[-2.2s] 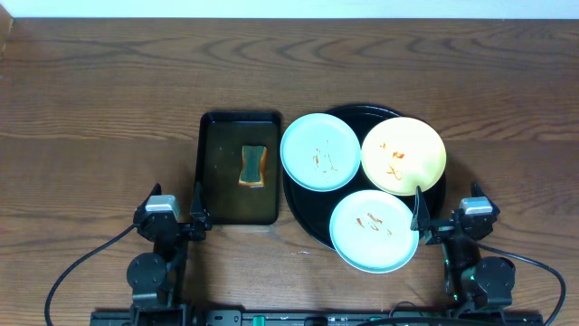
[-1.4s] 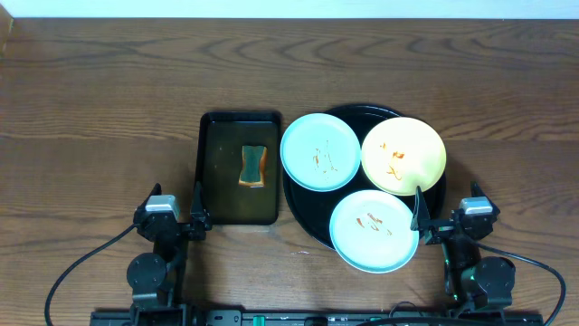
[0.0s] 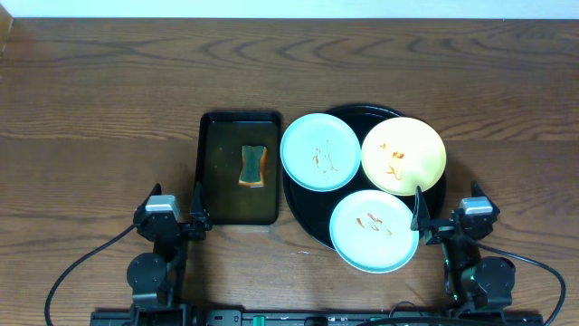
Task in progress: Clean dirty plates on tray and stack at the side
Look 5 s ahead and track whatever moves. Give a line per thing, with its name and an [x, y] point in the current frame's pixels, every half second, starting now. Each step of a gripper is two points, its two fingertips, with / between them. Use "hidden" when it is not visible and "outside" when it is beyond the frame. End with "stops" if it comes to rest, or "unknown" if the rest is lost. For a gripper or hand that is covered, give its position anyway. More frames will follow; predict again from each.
robot's left gripper: [162, 185]/[199, 185] [162, 185]/[199, 185] [162, 185]/[199, 185] [162, 185]/[199, 185] [162, 185]/[199, 185] [167, 190]/[201, 186] [165, 180]/[199, 172] [176, 188]/[208, 180] [177, 189]/[210, 181] [172, 190]/[205, 181] [171, 189]/[204, 180]

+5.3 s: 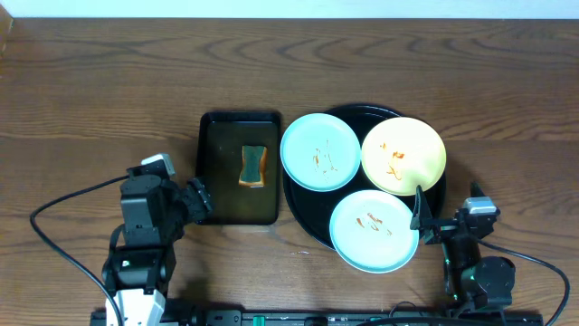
green and orange sponge: [252, 166] [252, 166] [252, 166] [252, 166] [252, 166] [252, 166] [252, 161] [252, 153] [252, 146] [252, 144] [254, 110]
robot's left gripper: [173, 188]/[205, 179] [174, 176]/[206, 168] [195, 168]/[228, 163] [216, 164]/[254, 162] [230, 144]/[260, 143] [246, 161]/[263, 161] [252, 160]/[254, 160] [250, 139]/[252, 139] [250, 140]/[251, 140] [250, 139]/[252, 139] [250, 104]/[252, 104]
robot's right gripper: [420, 187]/[468, 184] [419, 196]/[467, 195] [415, 177]/[462, 177] [405, 169]/[449, 168] [403, 168]/[447, 167] [403, 167]/[447, 166] [411, 165]/[457, 166] [439, 156]/[476, 164] [436, 161]/[449, 165] [442, 162]/[442, 162] [441, 162]/[441, 162]

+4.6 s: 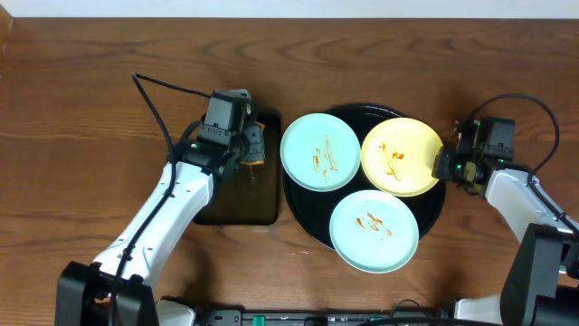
green and orange sponge: [252, 143] [254, 102] [240, 71] [229, 58] [227, 55] hidden [250, 161] [272, 154] [356, 125] [398, 178] [406, 175]
yellow plate: [403, 157] [403, 157] [403, 157] [403, 157] [403, 157] [403, 157] [403, 157] [402, 159] [398, 167] [399, 167] [399, 171]
light blue plate with short smears: [374, 231] [374, 231] [374, 231] [374, 231] [374, 231] [374, 231] [373, 231] [370, 232] [360, 235] [359, 235] [353, 235]
robot's left gripper: [250, 136]/[252, 136] [250, 97]/[252, 98] [234, 65]/[236, 65] [223, 51]/[225, 51] [228, 54]/[230, 54] [246, 133]/[248, 133] [250, 153]/[252, 153] [262, 145]/[264, 145] [361, 117]/[362, 118] [404, 182]/[405, 183] [398, 186]/[399, 187]
robot's right gripper: [441, 162]/[441, 162] [441, 162]/[441, 162] [441, 162]/[441, 162] [442, 162]/[442, 162] [442, 162]/[442, 162] [442, 162]/[442, 162] [442, 162]/[442, 162] [441, 165]/[441, 165] [437, 172]/[437, 172] stops

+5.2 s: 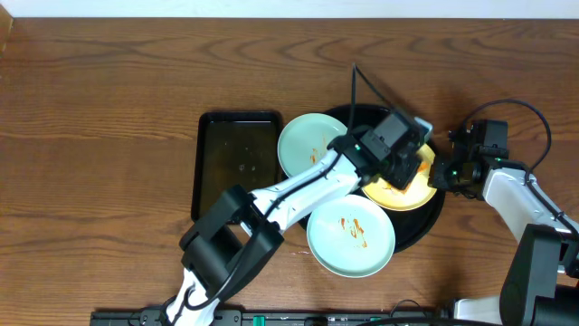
green and orange sponge: [409, 174] [402, 185] [384, 161] [394, 157] [397, 155] [381, 158] [386, 147] [381, 152] [385, 153] [380, 174] [390, 176]
robot's left gripper: [411, 168]/[412, 169] [407, 188]/[408, 189] [387, 154]/[388, 155] [394, 139]/[395, 140] [399, 152]/[401, 153] [382, 152]/[384, 153] [400, 127]/[401, 128] [385, 146]/[386, 147] [396, 147]/[397, 148] [382, 165]/[383, 166] [392, 181]/[393, 182]

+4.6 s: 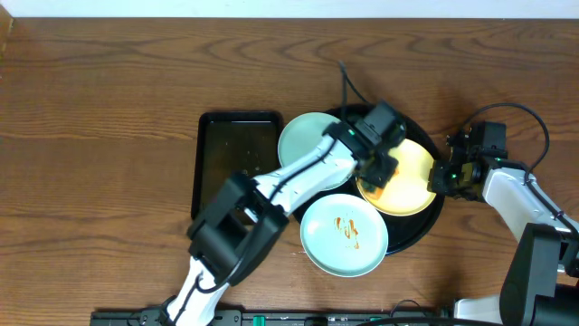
green and orange sponge: [378, 180] [393, 175] [360, 140] [372, 128] [297, 119] [242, 120] [232, 122] stops
yellow plate: [395, 177] [396, 177] [395, 177] [395, 177] [406, 147] [409, 159] [419, 154] [414, 134] [415, 124] [459, 120] [504, 141]
light blue plate with long streaks: [318, 151] [318, 151] [316, 153] [304, 163] stops
robot's left gripper: [383, 174]/[384, 175] [394, 167]/[395, 168] [361, 125]/[362, 126] [376, 119]/[377, 120] [302, 110]/[303, 110] [231, 107]/[233, 107] stops
robot's right gripper: [435, 181]/[435, 181] [435, 181]/[435, 181] [435, 183]/[435, 183] [435, 182]/[435, 182] [448, 146]/[448, 146] [451, 163]/[451, 163] [460, 143]/[460, 143] [456, 115]/[456, 115] [447, 106]/[447, 106] [496, 116]/[496, 116] [552, 159]/[552, 159]

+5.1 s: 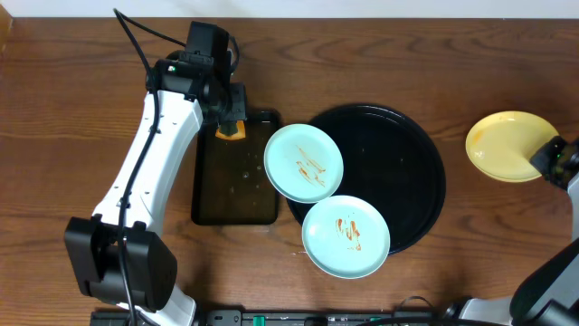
green and orange sponge: [232, 123] [232, 123] [231, 124] [231, 125] [236, 123] [271, 117] [337, 143] [369, 167] [372, 169] [346, 152] [362, 157]
yellow plate: [513, 147] [501, 159] stops
light blue plate with long streaks: [304, 163] [304, 163] [304, 163] [304, 164] [315, 162] [352, 147] [356, 161] stops
light blue plate with short smears: [346, 237] [346, 237] [346, 237] [347, 238] [357, 238] [360, 234] stops
robot's left gripper: [231, 110]/[232, 110] [231, 110]/[232, 110] [231, 110]/[232, 110] [230, 112]/[232, 112] [230, 113]/[232, 113] [274, 101]/[276, 101] [353, 139]/[355, 140] [380, 157]/[381, 157] [379, 164]/[380, 164] [345, 146]/[346, 146] [357, 146]/[358, 146]
robot's right gripper: [552, 165]/[552, 165] [510, 137]/[523, 148] [389, 136]/[405, 136] [335, 160]/[346, 158] [343, 155]/[343, 155] [393, 148]/[393, 148] [393, 159]/[393, 159] stops

